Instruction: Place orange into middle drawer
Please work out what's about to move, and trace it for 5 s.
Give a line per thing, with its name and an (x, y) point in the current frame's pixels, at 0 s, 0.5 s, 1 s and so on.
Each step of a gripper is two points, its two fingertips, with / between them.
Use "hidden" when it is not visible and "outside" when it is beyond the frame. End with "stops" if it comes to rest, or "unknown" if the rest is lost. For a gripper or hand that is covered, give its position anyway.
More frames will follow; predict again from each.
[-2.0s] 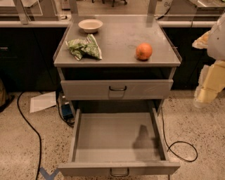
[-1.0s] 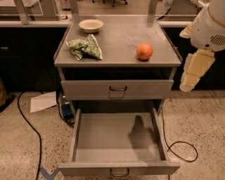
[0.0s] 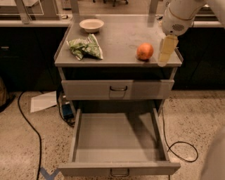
robot gripper: (161, 65)/(159, 24) (155, 63)/(152, 24) (152, 62)/(148, 24) (144, 60)/(141, 24) (143, 63)/(141, 29) (144, 65)/(143, 33) (141, 66)/(139, 35) (141, 65)/(139, 38) (140, 63)/(139, 40) (140, 61)/(139, 42) (139, 59)/(138, 44)

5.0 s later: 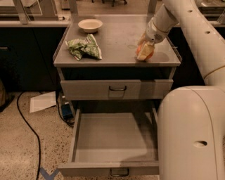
orange: (145, 51) (147, 50) (145, 55) (141, 62) (136, 71) (132, 81) (127, 95) (125, 103) (123, 108) (120, 120) (118, 135)
robot gripper: (139, 59)/(138, 44) (141, 58)/(139, 42) (139, 63)/(138, 46) (135, 71)/(134, 53) (130, 79)/(130, 62) (124, 88)/(126, 71) (118, 101)/(122, 84) (116, 110)/(120, 92) (114, 114)/(118, 97) (112, 127)/(115, 110) (110, 142)/(114, 124)

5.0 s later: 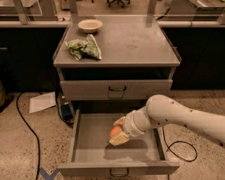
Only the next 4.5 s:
orange: (118, 135) (117, 143) (116, 146) (116, 145) (116, 145) (115, 144) (114, 142) (114, 142) (114, 141) (112, 141)
robot gripper: (110, 142)/(114, 124) (110, 150)/(113, 133) (109, 152)/(113, 136) (109, 150)/(114, 137) (109, 148)/(114, 137) (108, 147)/(114, 136) (107, 144)/(112, 134) (107, 144)/(112, 134) (107, 144)/(112, 134) (105, 150)/(119, 129)

